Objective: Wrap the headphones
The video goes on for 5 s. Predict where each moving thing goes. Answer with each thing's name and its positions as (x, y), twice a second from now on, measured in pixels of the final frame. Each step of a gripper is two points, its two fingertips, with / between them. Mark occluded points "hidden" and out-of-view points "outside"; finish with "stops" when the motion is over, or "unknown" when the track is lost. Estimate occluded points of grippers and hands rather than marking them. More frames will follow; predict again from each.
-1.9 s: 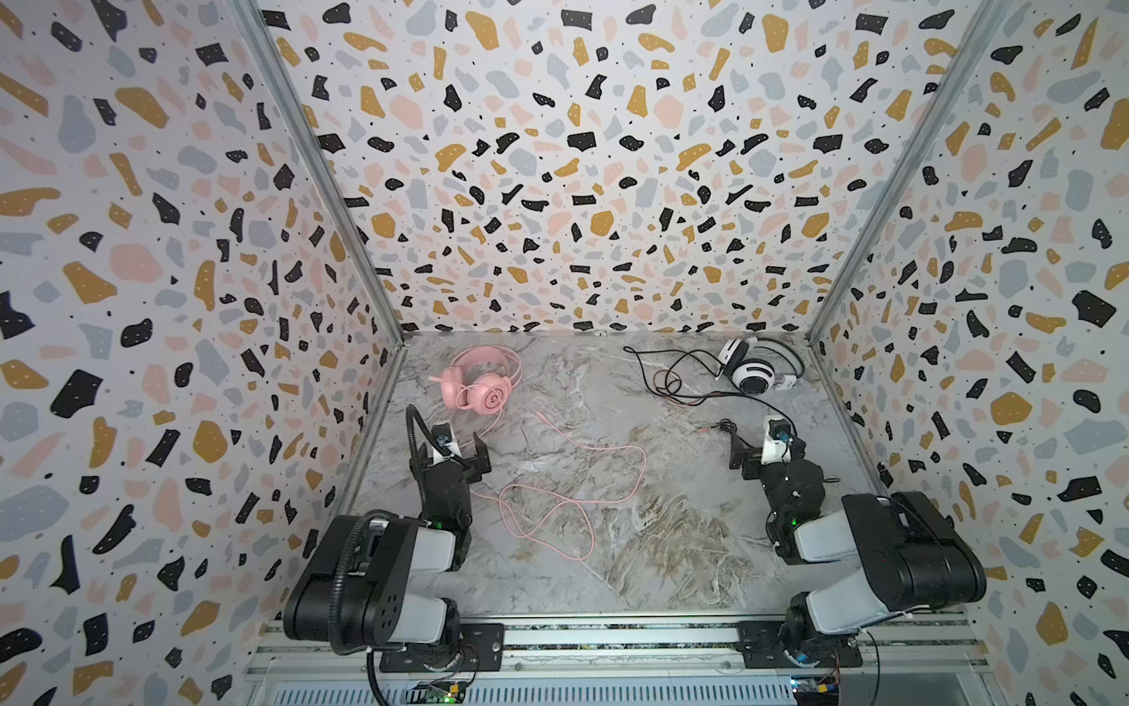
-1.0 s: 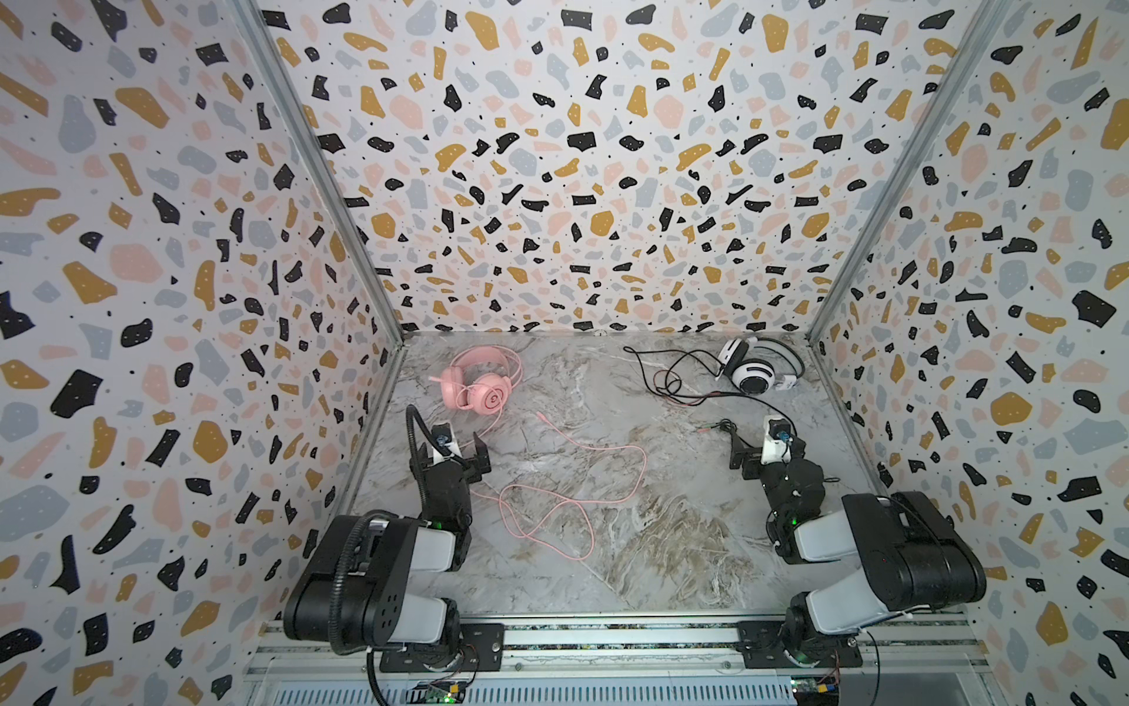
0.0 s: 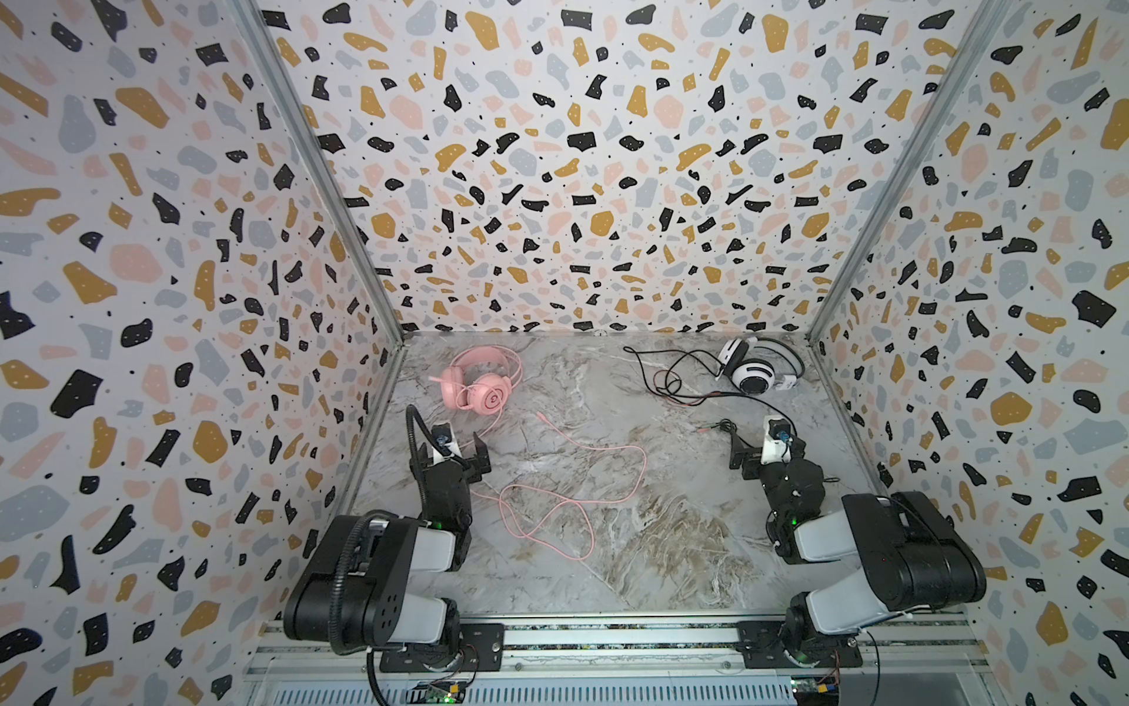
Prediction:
pink wired headphones: (478, 381) (478, 381) (478, 381) (478, 381) (478, 381) (478, 381) (478, 381) (478, 381) (483, 394) (492, 409) (485, 408)
robot's left gripper: (428, 440)/(473, 432) (428, 440)/(473, 432) (428, 440)/(473, 432) (426, 437)/(471, 428) (407, 422)/(450, 400) (421, 411)/(463, 389) (421, 353)/(462, 335) (427, 368)/(461, 355) (446, 420)/(473, 404) (478, 429)/(507, 412) (424, 386)/(454, 367)
robot's right gripper: (734, 429)/(777, 425) (734, 429)/(777, 425) (734, 429)/(777, 425) (734, 423)/(779, 418) (697, 409)/(730, 406) (665, 435)/(692, 434) (651, 441)/(678, 439) (639, 443)/(665, 440) stops

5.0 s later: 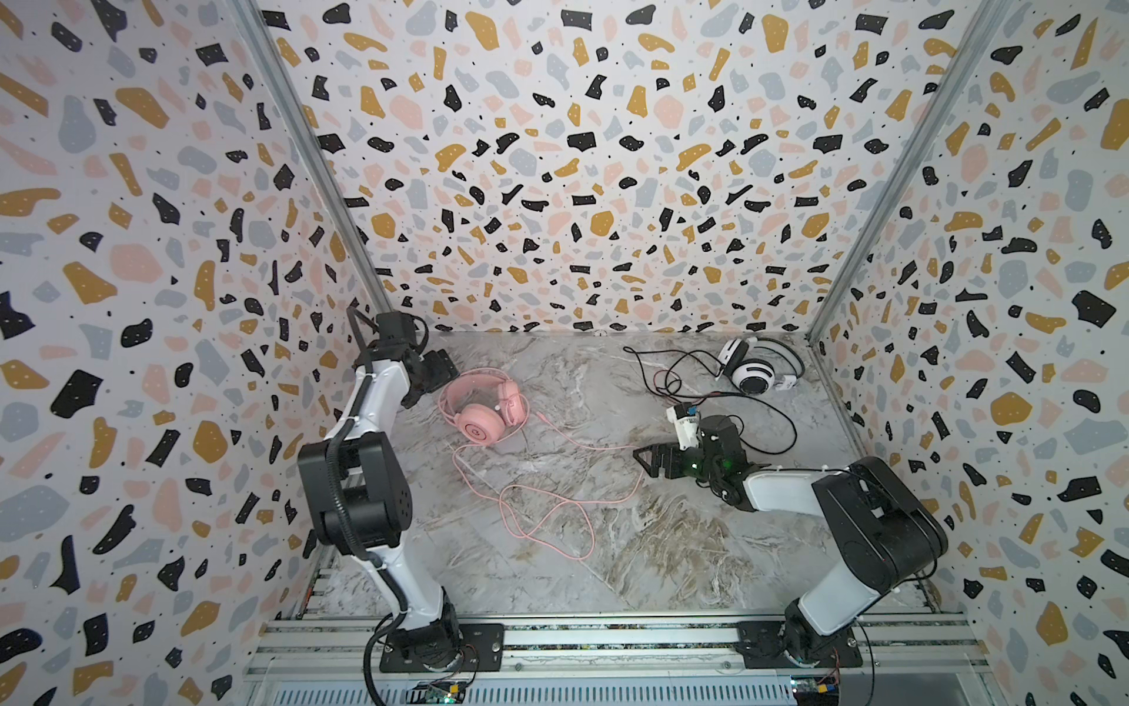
pink wired headphones: (485, 408) (486, 408) (490, 408) (496, 403) (502, 388) (508, 383) (513, 388) (532, 400) (575, 430) (591, 430) (602, 431)
robot's left gripper: (424, 386)/(454, 367) (438, 407)/(467, 391) (446, 405)/(460, 398) (459, 402)/(460, 402) (463, 358)/(464, 357) (470, 362)/(471, 362) (478, 362)/(479, 361) (499, 370)/(505, 369) (533, 381)/(571, 383) (554, 377)/(590, 386) (562, 385)/(591, 394)
robot's right gripper: (634, 450)/(661, 447) (633, 450)/(660, 448) (632, 452)/(659, 449) (631, 453)/(659, 449) (613, 443)/(640, 438) (535, 360)/(566, 353) (518, 386)/(555, 380) (554, 409)/(574, 407) (611, 420)/(628, 418) (621, 415)/(638, 409) (619, 415)/(636, 408)

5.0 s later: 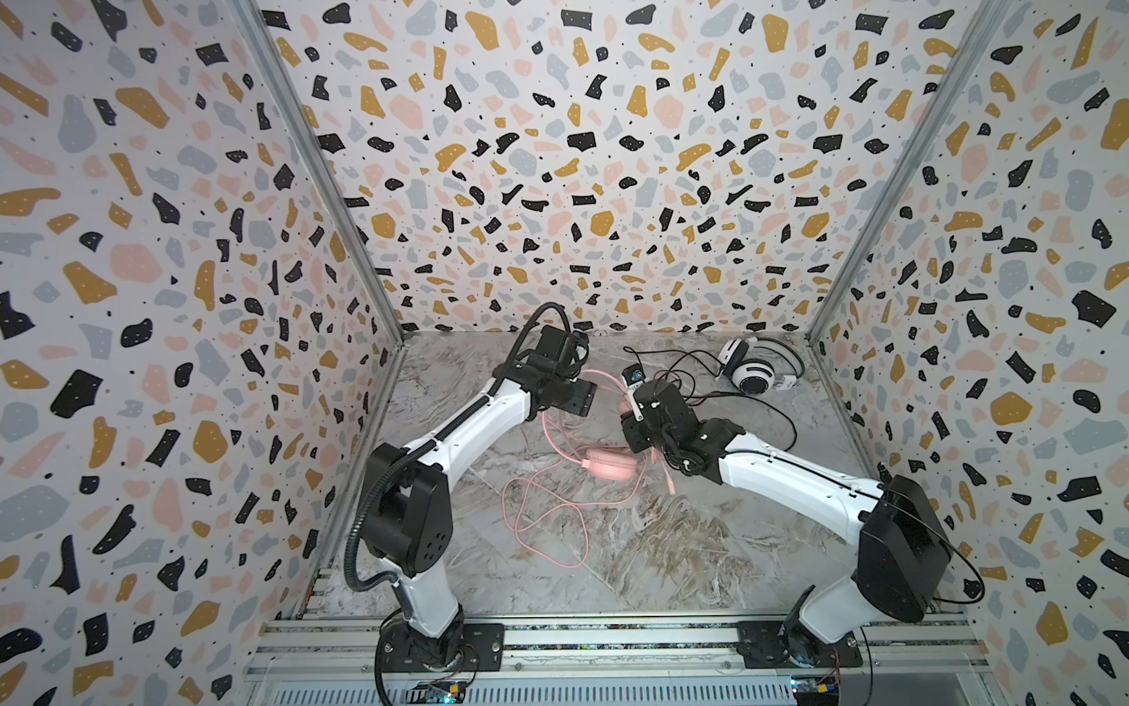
pink wired headphones: (602, 431) (606, 428) (607, 421) (594, 399) (596, 387) (603, 378) (603, 371) stops
robot's left gripper: (562, 385)/(591, 394) (567, 391)/(575, 394) (564, 394)/(565, 395) (539, 381)/(540, 381) (544, 368)/(545, 368) (556, 363)/(557, 363) (559, 360)/(561, 360) (554, 357)/(555, 357) stops
robot's right gripper: (619, 415)/(636, 408) (620, 418)/(637, 410) (608, 409)/(637, 396) (663, 393)/(693, 388) (650, 417)/(678, 415) (605, 439)/(628, 432) (586, 442)/(597, 439) (613, 430)/(613, 430) (604, 436)/(610, 433) (587, 435)/(592, 434) (608, 432)/(608, 432)

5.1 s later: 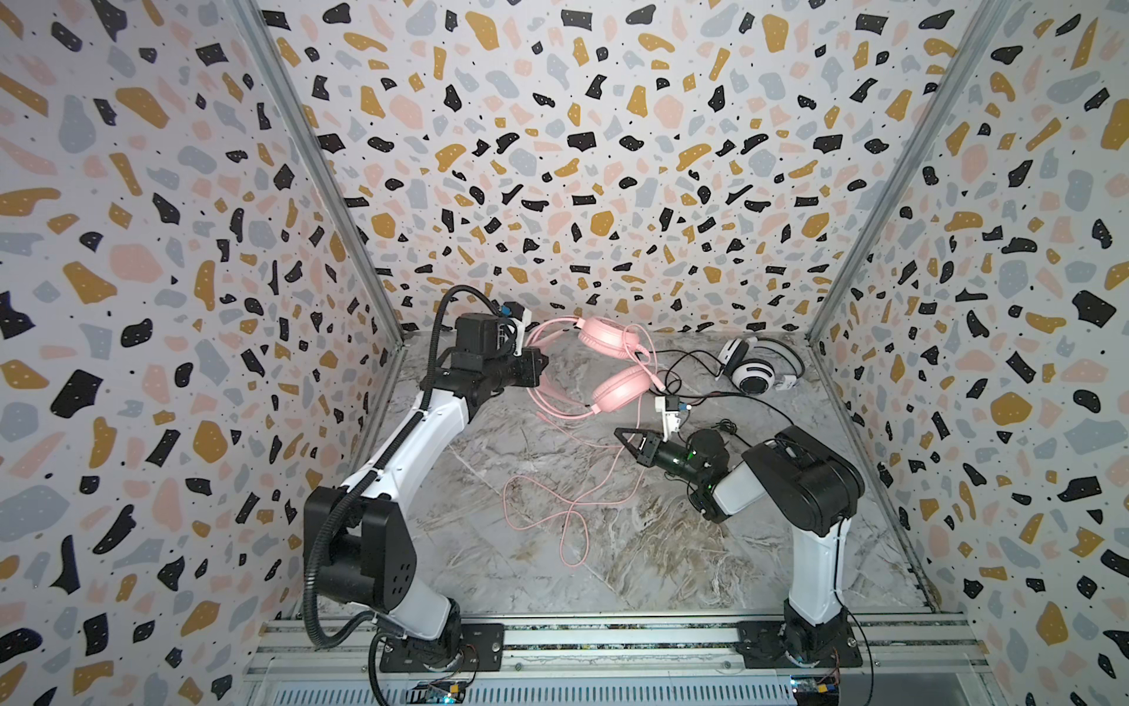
pink wired headphones: (596, 365) (592, 377) (599, 399) (594, 395) (575, 365) (577, 365) (579, 362) (584, 364) (539, 345) (524, 348) (532, 359)
robot's left gripper: (547, 358)/(549, 358) (540, 370)/(541, 370) (550, 385)/(551, 385) (536, 379)/(537, 379) (518, 363)/(520, 363) (523, 365)/(524, 365) (528, 364)/(530, 364) (540, 368)/(541, 367) (483, 364)/(484, 363) (465, 372)/(466, 371) (483, 371)/(485, 371)
robot's right gripper: (619, 430)/(619, 430) (672, 402)/(672, 402) (690, 391)/(691, 391) (688, 394)/(689, 394) (679, 408)/(679, 408) (665, 422)/(666, 422) (684, 421)/(685, 421) (682, 436)/(683, 436) (647, 429)/(647, 429) (595, 448)/(596, 448) (598, 405)/(598, 404)

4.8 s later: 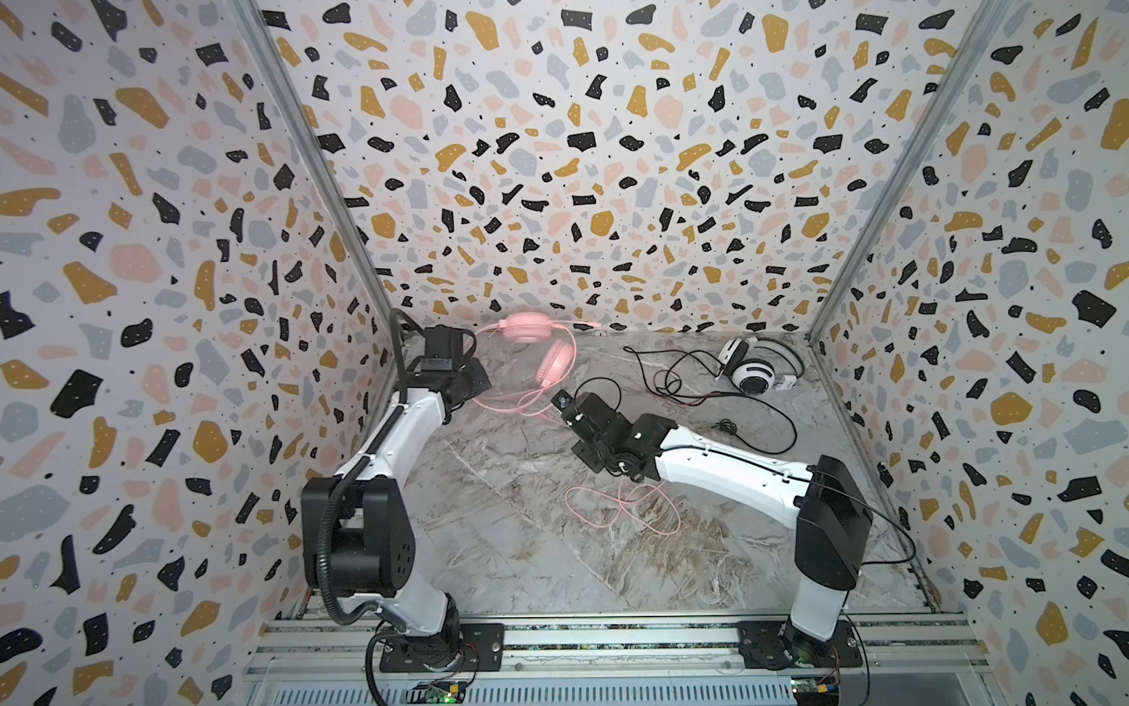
pink wired headphones: (527, 358) (539, 360) (571, 366) (582, 371) (608, 389) (614, 401) (620, 404) (626, 395) (619, 387) (610, 371) (604, 363)
robot's left gripper: (474, 376)/(475, 376) (480, 371)/(481, 371) (512, 365)/(514, 364) (527, 362)/(528, 362) (555, 370)/(557, 370) (569, 374)/(571, 375) (579, 374)/(580, 375) (581, 369)/(582, 370) (574, 362)/(575, 363) (569, 355)/(570, 356) (565, 352)/(566, 353)
robot's right gripper: (589, 431)/(589, 430) (642, 379)/(642, 379) (662, 353)/(663, 353) (666, 331)/(667, 331) (644, 334)/(645, 334) (645, 338)/(645, 338) (648, 367)/(651, 364) (648, 377)/(668, 361) (658, 393)/(686, 378) (639, 436)/(667, 422) (614, 444)/(629, 436)

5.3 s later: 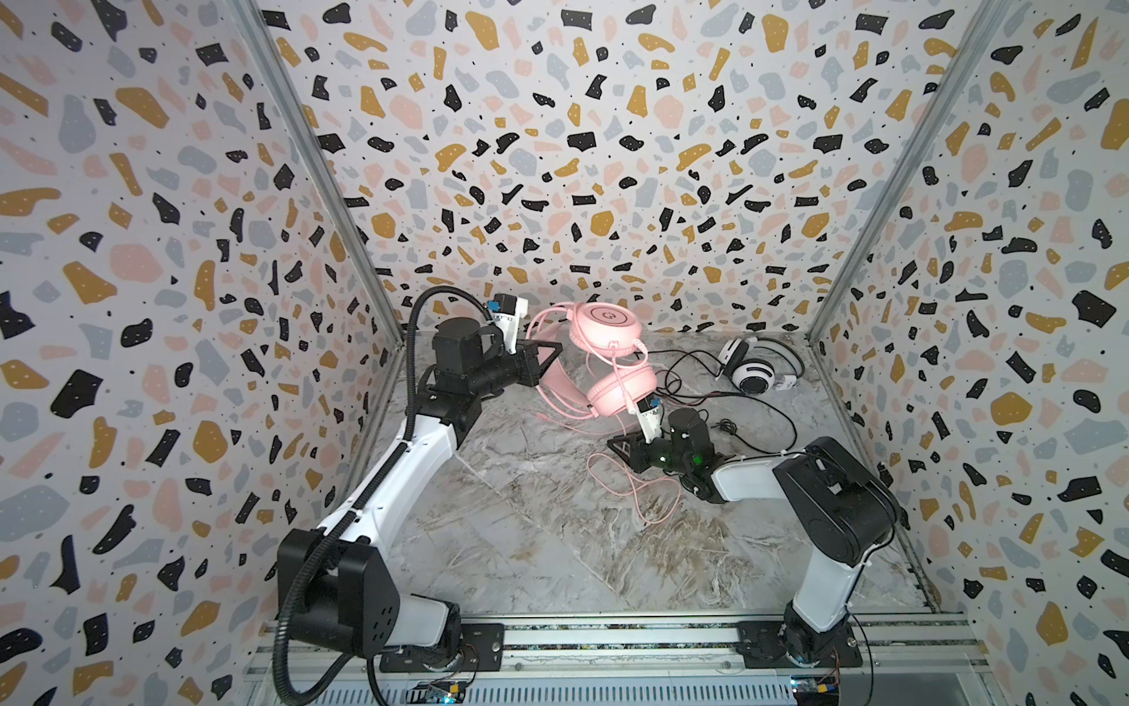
pink wired headphones: (600, 358) (582, 353) (565, 347) (549, 349) (534, 353) (534, 358) (550, 365) (564, 373) (574, 381) (585, 385) (591, 388)
robot's left gripper: (560, 348)/(561, 349) (548, 345)/(549, 345) (520, 345)/(521, 345) (488, 356)/(489, 356) (470, 364)/(472, 364) (468, 369)/(469, 369) (483, 364)/(484, 363) (497, 371)/(499, 371) (510, 371)/(511, 371) (524, 372)/(526, 373) (534, 372)/(535, 372)
robot's right gripper: (608, 441)/(612, 438) (607, 467)/(607, 467) (596, 486)/(597, 486) (597, 496)/(597, 496) (597, 493)/(598, 492) (606, 485)/(607, 484) (598, 445)/(599, 444) (616, 395)/(618, 393) (633, 368)/(636, 366) (656, 327)/(664, 323) (687, 290)/(693, 288)

